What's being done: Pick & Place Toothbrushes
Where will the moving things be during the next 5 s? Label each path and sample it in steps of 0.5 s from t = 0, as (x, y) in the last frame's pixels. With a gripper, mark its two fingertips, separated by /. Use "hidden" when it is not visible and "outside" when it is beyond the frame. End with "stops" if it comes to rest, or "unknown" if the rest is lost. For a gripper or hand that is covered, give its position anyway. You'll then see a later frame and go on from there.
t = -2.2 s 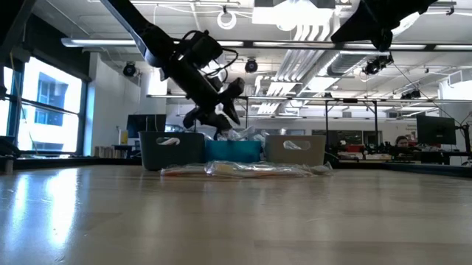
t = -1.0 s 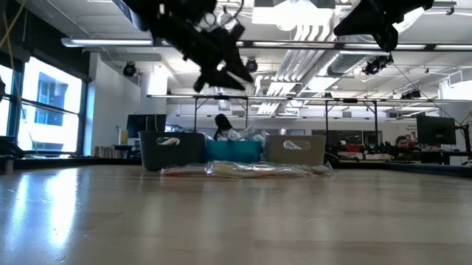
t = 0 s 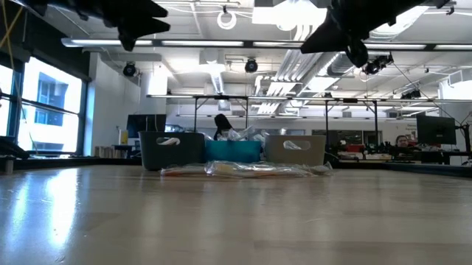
wrapped orange toothbrush: (261, 172) (261, 172) (261, 172) (261, 172) (261, 172) (261, 172) (262, 172) (263, 172) (261, 168) (248, 110) (235, 57)
robot's left gripper: (171, 27)/(169, 15) (136, 21)/(132, 10) (130, 15)/(126, 2) (129, 16)/(125, 3) (129, 17)/(126, 2) (129, 17)/(126, 2) (129, 17)/(125, 3) (129, 18)/(125, 3) (129, 18)/(125, 3) (129, 18)/(125, 3) (130, 14)/outside
robot's right gripper: (301, 52)/(301, 52) (283, 58)/(283, 58) (267, 36)/(267, 36) (246, 51)/(246, 51) (275, 100)/(275, 100) (283, 144)/(283, 144) (289, 176)/(287, 171) (289, 180)/(288, 178) (291, 181)/(290, 180) (275, 123)/(275, 123) (237, 55)/(238, 56)

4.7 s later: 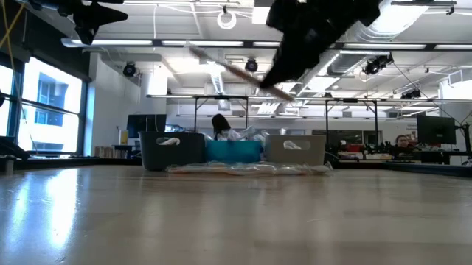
wrapped orange toothbrush: (240, 72) (233, 47) (226, 22) (224, 18) (225, 23) (223, 31) (217, 36) (211, 42) (200, 68) (188, 99) (176, 130)
robot's left gripper: (129, 18)/(125, 3) (134, 18)/(131, 4) (164, 7)/outside (186, 9)/outside (207, 12)/outside (218, 15)/(217, 2) (219, 12)/(219, 11) (215, 31)/(215, 31) (192, 70)/(192, 70) (176, 100)/(177, 100) (177, 114)/(180, 111)
robot's right gripper: (261, 89)/(261, 90) (230, 37)/(230, 38) (227, 25)/(228, 26) (227, 26)/(228, 27) (230, 34)/(230, 35) (232, 42)/(233, 43) (232, 43)/(233, 44) (233, 37)/(237, 44) (271, 16)/(279, 30) (278, 27)/(285, 36) (279, 30)/(287, 38)

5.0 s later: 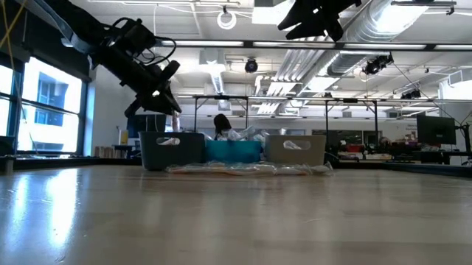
robot's left gripper: (177, 114)/(180, 111) (183, 104)/(192, 95) (176, 111)/(184, 104) (182, 99)/(189, 91) (163, 43)/(167, 33) (133, 29)/(136, 19) (133, 31)/(135, 23) (130, 39)/(133, 30) stops
robot's right gripper: (279, 30)/(287, 38) (281, 34)/(289, 42) (283, 38)/(291, 45) (283, 38)/(290, 46) (279, 31)/(287, 39) (262, 18)/(268, 30) (246, 46)/(252, 56) (241, 124)/(248, 125) (248, 159)/(256, 156) (255, 173)/(261, 170) (258, 176)/(260, 175)

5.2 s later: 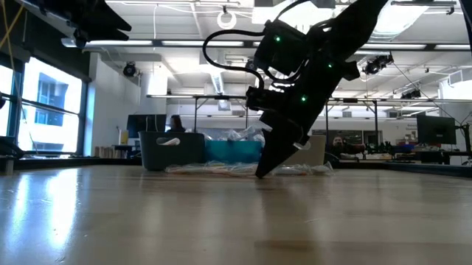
wrapped orange and white toothbrush: (218, 171) (215, 150) (212, 129) (212, 58) (209, 28) (209, 10) (209, 1) (209, 6) (209, 6) (202, 28) (181, 77)
robot's left gripper: (130, 39)/(132, 31) (127, 44)/(130, 36) (128, 43)/(130, 33) (128, 42)/(131, 31) (156, 30)/(157, 20) (188, 16)/(190, 6) (197, 0)/outside outside outside (202, 0)/outside (179, 70)/(180, 68)
robot's right gripper: (259, 175)/(260, 175) (260, 175)/(260, 175) (255, 151)/(255, 151) (242, 72)/(243, 73) (231, 45)/(232, 46) (227, 28)/(228, 29) (225, 17)/(225, 18) (227, 27)/(227, 28) (226, 27)/(227, 28) (238, 8)/(247, 20) (272, 17)/(282, 28)

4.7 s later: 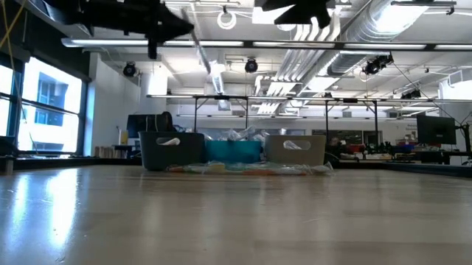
wrapped orange and white toothbrush: (198, 43) (170, 99) (175, 118) (181, 138) (182, 141) stops
robot's left gripper: (195, 27)/(195, 25) (173, 82)/(174, 81) (169, 107)/(170, 106) (172, 114)/(180, 110) (174, 102)/(183, 94) (166, 50)/(167, 49) (151, 24)/(151, 24) (146, 14)/(146, 13) (144, 20)/(144, 20) stops
robot's right gripper: (261, 10)/(272, 22) (271, 23)/(281, 33) (271, 26)/(281, 36) (271, 26)/(281, 36) (273, 31)/(281, 40) (289, 52)/(292, 59) (277, 53)/(279, 59) (272, 117)/(271, 117) (267, 156)/(268, 152) (273, 169)/(273, 166) (278, 174)/(276, 174)

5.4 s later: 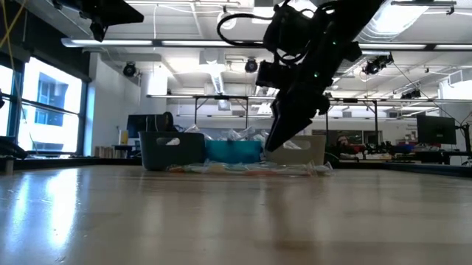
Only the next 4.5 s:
wrapped orange toothbrush with yellow head: (258, 171) (258, 171) (258, 171) (258, 171) (257, 170) (237, 100) (230, 71) (228, 62) stops
robot's left gripper: (144, 20)/(144, 19) (144, 20)/(144, 20) (143, 23)/(143, 22) (141, 28)/(141, 28) (141, 27)/(142, 27) (142, 31)/(142, 31) (157, 32)/(157, 32) (190, 51)/(190, 51) (202, 49)/(202, 49) (204, 51)/(205, 44)
robot's right gripper: (269, 150)/(268, 150) (275, 168)/(274, 166) (278, 178)/(276, 176) (278, 180)/(277, 179) (277, 176)/(277, 176) (255, 110)/(254, 110) (232, 70)/(233, 71) (234, 69)/(235, 69) stops

